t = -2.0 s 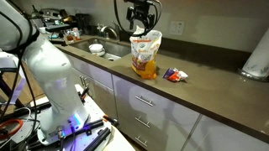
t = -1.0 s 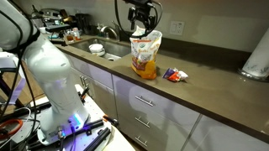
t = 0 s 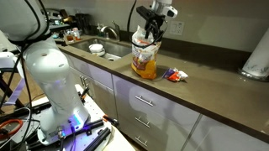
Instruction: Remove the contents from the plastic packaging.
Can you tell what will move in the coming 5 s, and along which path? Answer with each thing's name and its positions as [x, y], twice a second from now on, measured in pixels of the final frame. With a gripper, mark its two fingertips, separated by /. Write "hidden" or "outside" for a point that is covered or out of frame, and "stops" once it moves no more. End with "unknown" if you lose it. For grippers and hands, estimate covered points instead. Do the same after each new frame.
large white and orange snack bag: [145, 54] [145, 55] [144, 55] [145, 54] [148, 55] [150, 56] [149, 56] [144, 55] [140, 54] [139, 54] [138, 55]
gripper: [153, 46]/[146, 39] [150, 50]/[145, 43] [147, 50]/[142, 43] [139, 52]/[137, 46] [147, 63]/[144, 57] [155, 68]/[150, 62] [155, 66]/[151, 62] [146, 63]/[145, 61] [139, 57]/[139, 57] [137, 51]/[137, 51] [136, 45]/[136, 45]

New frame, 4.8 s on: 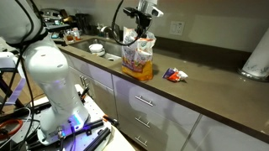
small purple, orange and white packet: [175, 75] [175, 75] [175, 75] [175, 75] [175, 75] [175, 75] [175, 75] [175, 75] [174, 75] [170, 76] [168, 77]
small white and purple packet: hidden [134, 36] [136, 31] [138, 24] [145, 21] [161, 32] [176, 47] [186, 58] [187, 67] [183, 73] [181, 75]
small red and white packet: hidden [148, 35] [151, 31] [155, 22] [163, 18] [180, 28] [195, 44] [203, 55] [203, 66] [201, 75] [202, 79]
gripper: [136, 48]/[136, 48] [138, 41]/[138, 41] [141, 36]/[141, 36] [143, 28]/[143, 28] [152, 24]/[152, 24] [169, 34]/[169, 34] [185, 52]/[185, 52] [193, 59]/[193, 59] [192, 68]/[192, 68] [190, 72]/[187, 69] [186, 68]/[179, 62]

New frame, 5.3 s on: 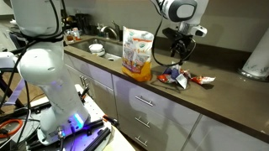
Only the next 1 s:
gripper: [180, 65]/[173, 58] [172, 61]/[165, 54] [168, 54]/[161, 48]

